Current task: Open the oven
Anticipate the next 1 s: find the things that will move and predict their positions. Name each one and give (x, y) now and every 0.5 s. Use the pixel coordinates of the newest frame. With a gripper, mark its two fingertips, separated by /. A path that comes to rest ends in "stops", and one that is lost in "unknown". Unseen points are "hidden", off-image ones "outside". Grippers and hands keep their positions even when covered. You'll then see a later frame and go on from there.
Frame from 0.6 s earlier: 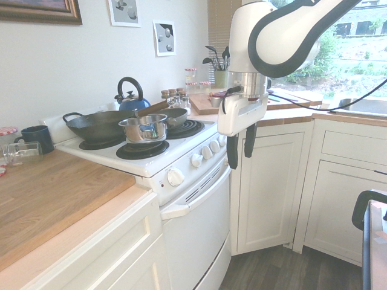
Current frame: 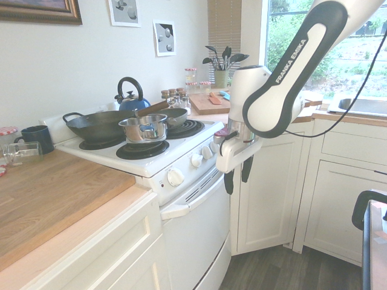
black two-finger robot gripper: (230, 194)/(244, 182) (192, 183)/(206, 172) (199, 196)/(212, 185)

